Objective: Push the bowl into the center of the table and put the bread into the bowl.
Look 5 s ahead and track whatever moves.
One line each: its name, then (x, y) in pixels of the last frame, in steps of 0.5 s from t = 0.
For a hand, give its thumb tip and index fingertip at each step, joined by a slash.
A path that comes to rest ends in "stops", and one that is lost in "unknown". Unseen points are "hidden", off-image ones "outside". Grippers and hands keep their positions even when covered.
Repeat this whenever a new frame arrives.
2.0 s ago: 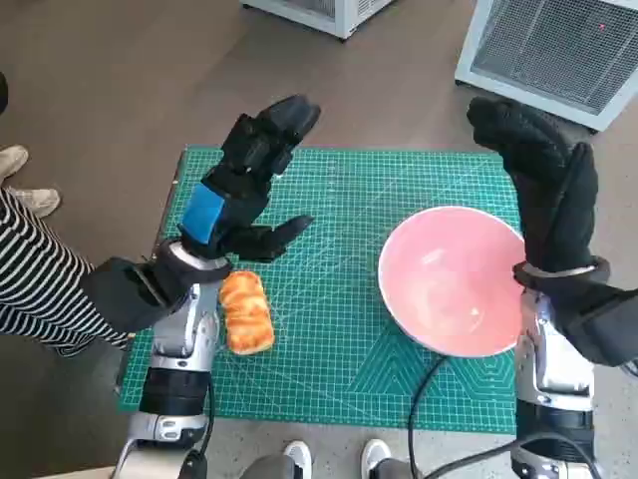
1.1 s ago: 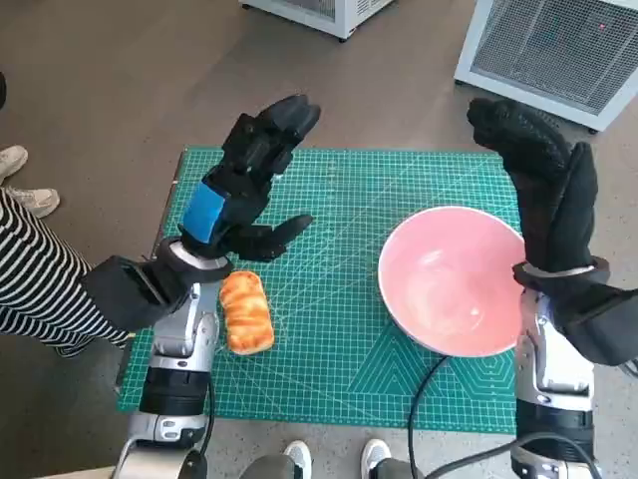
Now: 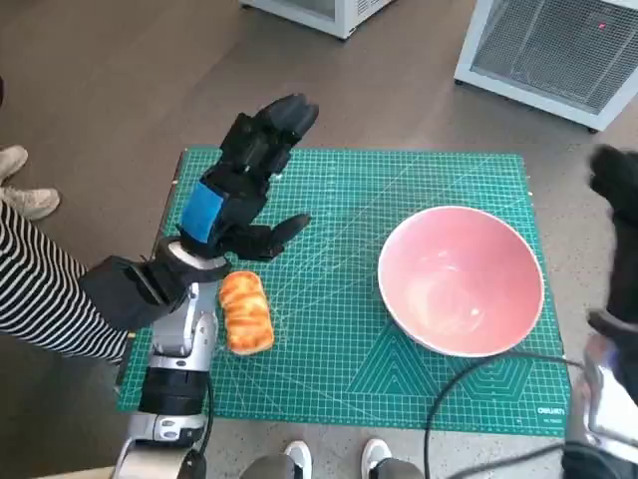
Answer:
pink bowl: (460, 281) (460, 281) (460, 281) (460, 281) (437, 264) (405, 257) (385, 255) (363, 250) stops
left robot hand: (308, 218)/(300, 98) (307, 220)/(299, 100) (303, 217)/(295, 98) (298, 216)/(286, 95) (289, 215)/(277, 94) (282, 215)/(268, 94) (276, 213)/(260, 94) (274, 213)/(255, 94) (276, 217)/(257, 101) (280, 216)/(258, 101) (280, 214)/(262, 96)
right robot hand: (636, 200)/(601, 152) (636, 254)/(636, 204) (636, 254)/(610, 221) (625, 246)/(566, 216) (571, 224)/(522, 200) (544, 202)/(495, 181) (522, 193)/(473, 173) (500, 180)/(451, 164) (509, 173)/(460, 158) (563, 146)/(504, 116) (582, 157)/(477, 103)

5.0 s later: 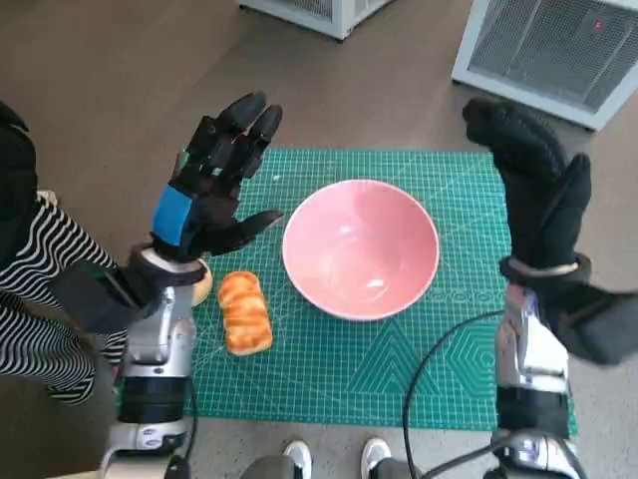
oblong ridged bread: (246, 312) (246, 312) (246, 312) (246, 312) (246, 312) (246, 312) (248, 312) (249, 311) (232, 309) (277, 271) (322, 233)
left robot hand: (280, 214)/(262, 96) (222, 246)/(261, 125) (195, 287)/(265, 218) (189, 314)/(272, 273) (207, 326)/(284, 295) (220, 330)/(289, 304) (230, 329)/(291, 309) (231, 328)/(278, 317) (213, 324)/(259, 317) (256, 289)/(308, 274) (299, 253)/(357, 230)
right robot hand: (582, 157)/(477, 103) (607, 163)/(484, 104) (605, 155)/(488, 101) (609, 152)/(493, 99) (611, 157)/(495, 106) (615, 162)/(498, 109) (616, 169)/(501, 114) (621, 174)/(505, 117) stops

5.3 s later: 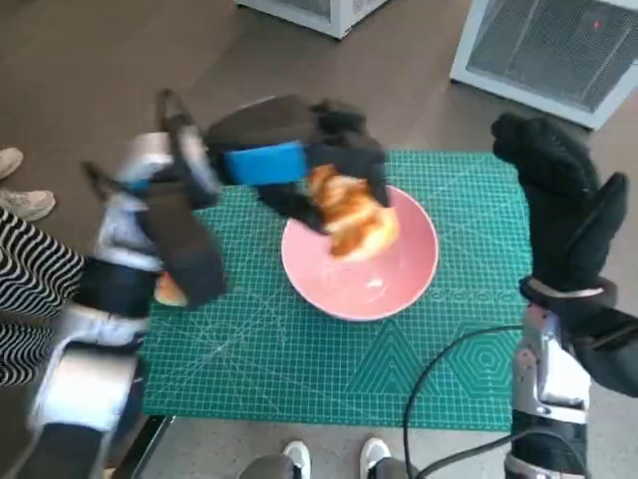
oblong ridged bread: (349, 210) (380, 225) (381, 243) (377, 244) (361, 255) (355, 260) stops
round bread bun: (180, 277) hidden (180, 277) (180, 277) (180, 277) (180, 277) (180, 277) (180, 277) (180, 277) (184, 271) (184, 249)
left robot hand: (325, 232)/(386, 204) (356, 242)/(413, 221) (356, 252)/(414, 237) (336, 244)/(412, 201) (262, 215)/(353, 132) (179, 227)/(257, 132) (147, 256)/(217, 168) (153, 280)/(215, 203) (168, 300)/(221, 237) (173, 295)/(223, 248) (172, 273)/(218, 239)
right robot hand: (619, 176)/(505, 118) (623, 183)/(510, 124) (628, 189)/(515, 128) (631, 191)/(517, 129) (631, 192)/(517, 130) (619, 194)/(509, 136) (614, 193)/(506, 137) (617, 191)/(507, 136) (622, 191)/(509, 134) (627, 195)/(514, 137) (631, 196)/(517, 138)

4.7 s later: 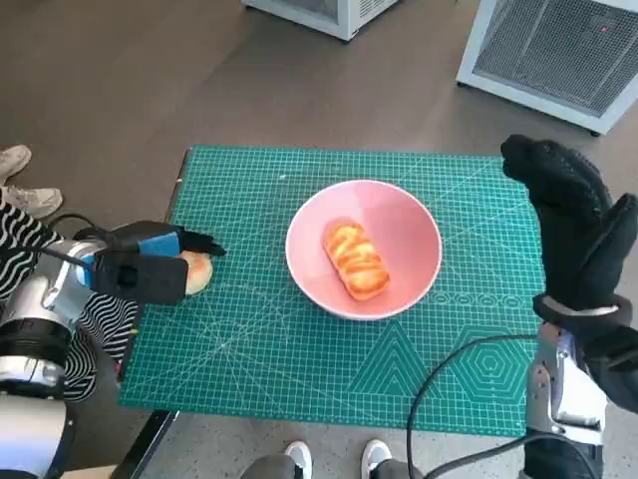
round bread bun: (185, 268) (182, 236) (222, 170) (327, 180) (381, 213) (385, 225) (381, 230) (385, 236) (389, 242) stops
left robot hand: (175, 293)/(224, 252) (170, 259)/(213, 230) (210, 200)/(259, 165) (308, 206)/(365, 182) (361, 235)/(419, 221) (375, 244)/(437, 210) (380, 245)/(450, 185) (375, 234)/(443, 147) (323, 186)/(369, 67) (268, 168)/(267, 40) (273, 175)/(273, 46)
right robot hand: (629, 197)/(515, 139) (633, 196)/(518, 138) (631, 196)/(515, 138) (631, 194)/(515, 138) (636, 196)/(525, 138) (636, 196)/(529, 136) (636, 194)/(530, 134) (636, 190)/(533, 129) (636, 165)/(536, 107) (618, 122)/(495, 71) (618, 120)/(497, 70)

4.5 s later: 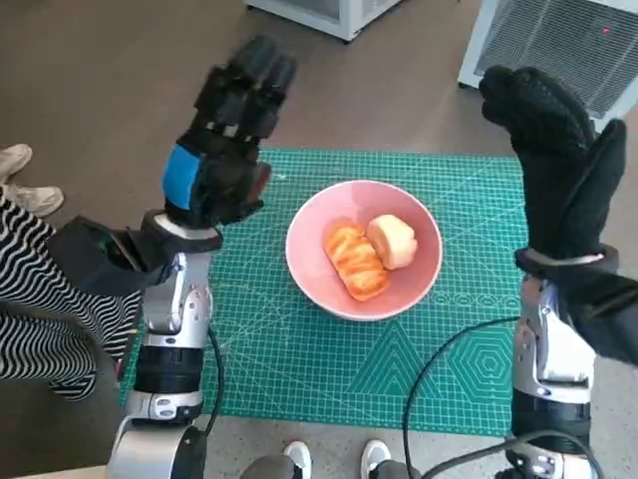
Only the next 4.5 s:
left robot hand: (268, 168)/(267, 40) (273, 175)/(273, 46) (278, 181)/(279, 52) (284, 185)/(281, 53) (286, 187)/(282, 52) (287, 187)/(282, 51) (289, 187)/(284, 49) (290, 187)/(285, 48) (292, 187)/(288, 46) (294, 187)/(290, 45)
right robot hand: (618, 122)/(495, 71) (618, 120)/(497, 70) (617, 118)/(498, 69) (620, 117)/(500, 70) (624, 125)/(504, 76) (625, 131)/(504, 80) (624, 133)/(504, 82) (625, 136)/(505, 83) (628, 141)/(506, 86) (628, 143)/(506, 88)

